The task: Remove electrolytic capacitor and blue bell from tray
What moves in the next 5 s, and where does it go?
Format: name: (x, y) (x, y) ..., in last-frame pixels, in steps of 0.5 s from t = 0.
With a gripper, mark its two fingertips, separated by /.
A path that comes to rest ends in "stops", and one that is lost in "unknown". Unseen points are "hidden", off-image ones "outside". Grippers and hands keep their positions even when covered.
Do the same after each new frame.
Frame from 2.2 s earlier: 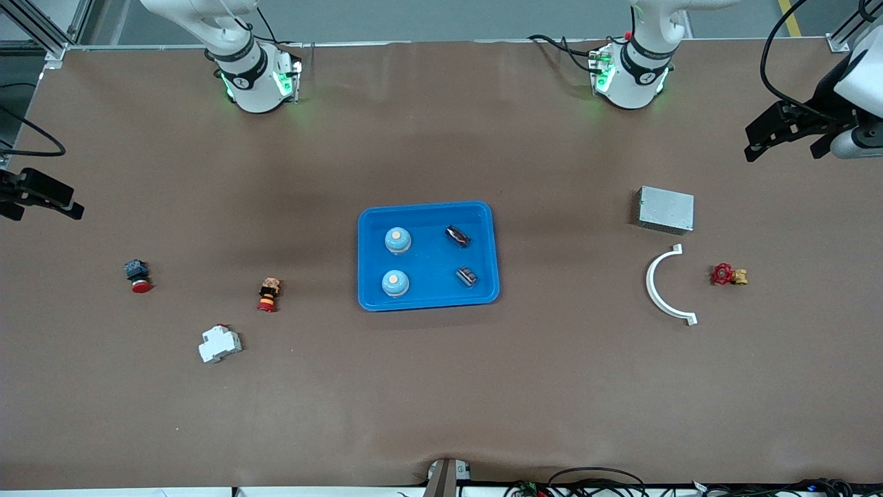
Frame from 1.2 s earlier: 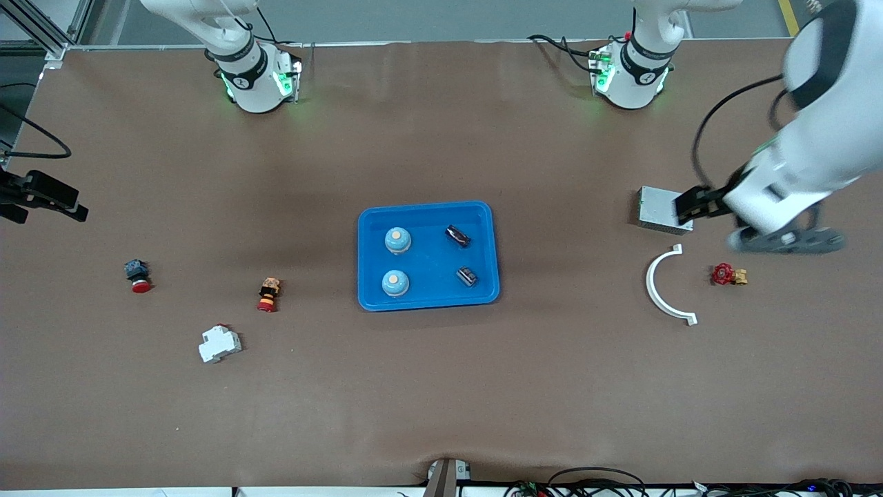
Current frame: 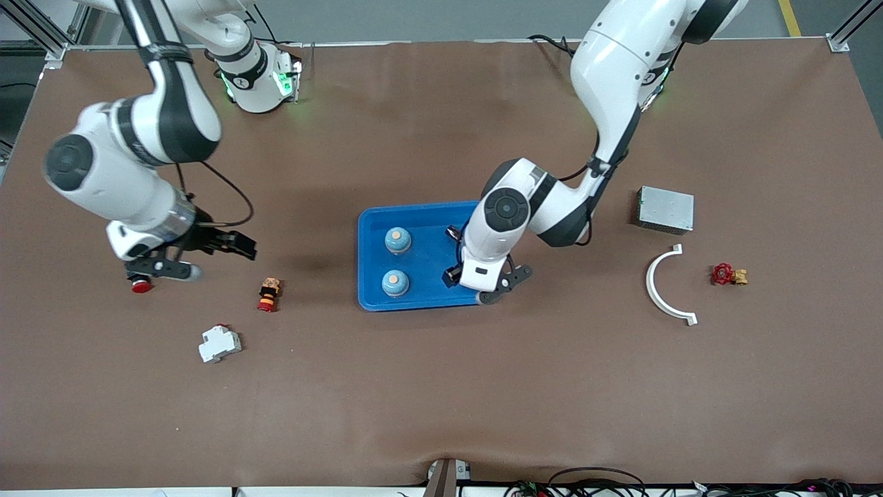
blue bell: (395, 283) (395, 283) (395, 283) (395, 283) (395, 283) (394, 283) (353, 296) (266, 319) (187, 325) (154, 323) (153, 328)
robot's left gripper: (456, 281)/(482, 264) (457, 281)/(475, 267) (456, 277)/(470, 265) (463, 282)/(472, 273) (556, 283)/(566, 272) (623, 279)/(633, 270) (638, 280)/(649, 271) (622, 283)/(633, 275) (609, 288)/(619, 280) (589, 288)/(599, 280) (571, 293)/(580, 284)
robot's right gripper: (216, 251)/(255, 256) (288, 268)/(323, 277) (340, 268)/(372, 281) (372, 275)/(403, 290) (378, 273)/(408, 288) (385, 279)/(406, 290) (356, 284)/(381, 292) (250, 316)/(278, 315) (165, 325)/(192, 317) (141, 323)/(165, 313) (144, 333)/(167, 324)

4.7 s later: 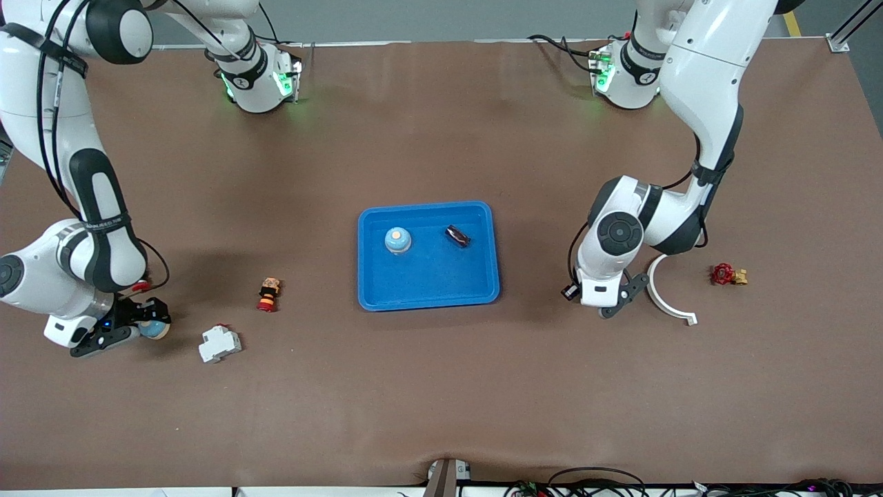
blue bell: (153, 326) (153, 331) (151, 337) (148, 338) (156, 336) (170, 329) stops
robot's left gripper: (577, 290)/(586, 281) (565, 294)/(574, 286) (562, 293)/(571, 284) (565, 293)/(574, 285) (568, 292)/(577, 283) (566, 292)/(576, 283) (564, 294)/(574, 286) (563, 296)/(572, 287) (568, 296)/(577, 287) (591, 296)/(601, 288) (620, 298)/(630, 290)
robot's right gripper: (143, 330)/(166, 320) (143, 334)/(166, 325) (140, 340)/(164, 330) (134, 344)/(160, 333) (135, 343)/(169, 330) (198, 309)/(235, 310) (280, 267)/(316, 277) (343, 244)/(377, 258) (369, 236)/(400, 251) (380, 236)/(409, 251) (381, 236)/(410, 250)

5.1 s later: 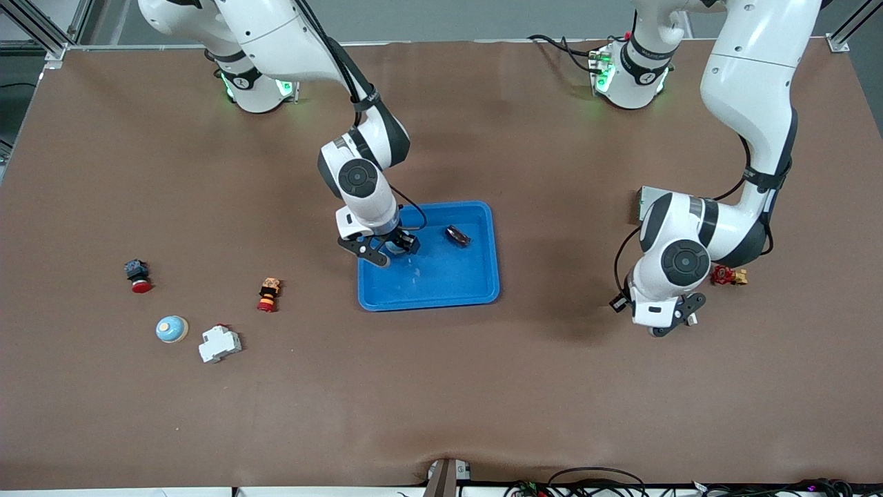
blue bell: (397, 240) (397, 240) (356, 247) (301, 252) (244, 257) (200, 262) (215, 270) (231, 274) stops
robot's left gripper: (623, 297)/(633, 289) (621, 300)/(641, 285) (580, 301)/(609, 277) (504, 281)/(532, 255) (454, 260)/(476, 234) (459, 256)/(475, 236) (453, 249)/(470, 229) (452, 245)/(467, 227) (460, 251)/(466, 242) (506, 286)/(513, 275) (601, 322)/(608, 312)
robot's right gripper: (382, 237)/(410, 250) (387, 240)/(407, 250) (356, 248)/(379, 258) (262, 254)/(289, 258) (197, 256)/(224, 256) (186, 267)/(212, 265) (202, 275)/(225, 273) (223, 280)/(246, 278) (225, 280)/(248, 278) (216, 281)/(248, 279) (206, 292)/(238, 289)

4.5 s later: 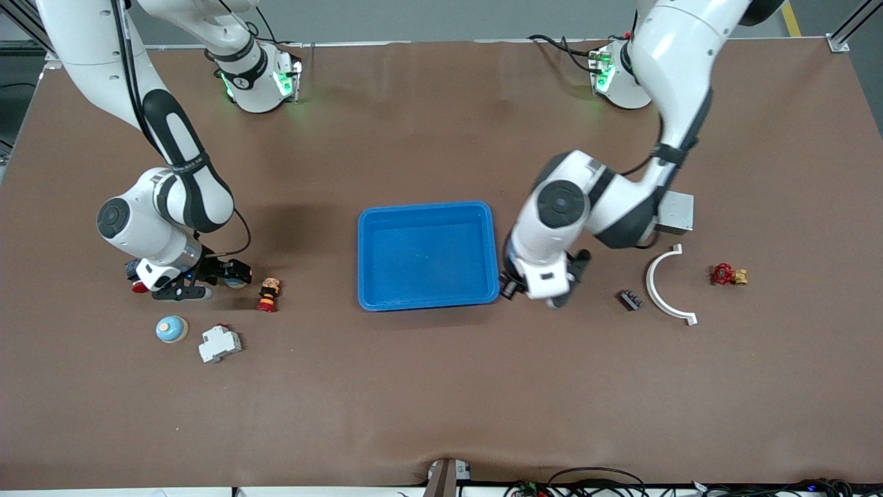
black cylindrical capacitor: hidden hidden hidden (742, 310) (737, 313) (735, 310) (725, 310) stops
robot's left gripper: (512, 289)/(519, 278) (606, 322)/(614, 312) (707, 314)/(717, 306) (741, 318)/(753, 312) (730, 317)/(742, 312) (734, 314)/(746, 310) (721, 314)/(733, 310) (717, 316)/(729, 313) (720, 316)/(731, 313) (722, 322)/(748, 315) (754, 330)/(801, 323)
robot's right gripper: (216, 281)/(248, 279) (204, 293)/(237, 290) (174, 287)/(213, 283) (104, 256)/(156, 250) (65, 240)/(121, 234) (27, 232)/(85, 226) (21, 218)/(76, 214) (17, 197)/(75, 193) (34, 188)/(93, 183) (38, 180)/(96, 176) (37, 180)/(95, 176)

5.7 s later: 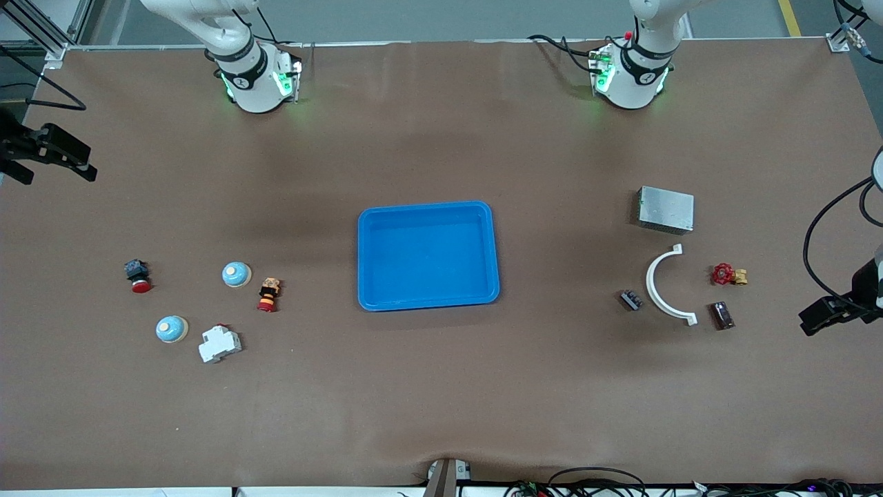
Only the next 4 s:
robot's left gripper: (808, 331)/(861, 319) (797, 315)/(851, 305) (798, 267)/(854, 256) (775, 244)/(833, 236) (751, 200)/(813, 193) (758, 156)/(819, 146) (763, 147)/(826, 138) (750, 162)/(811, 156) (753, 162)/(815, 155)

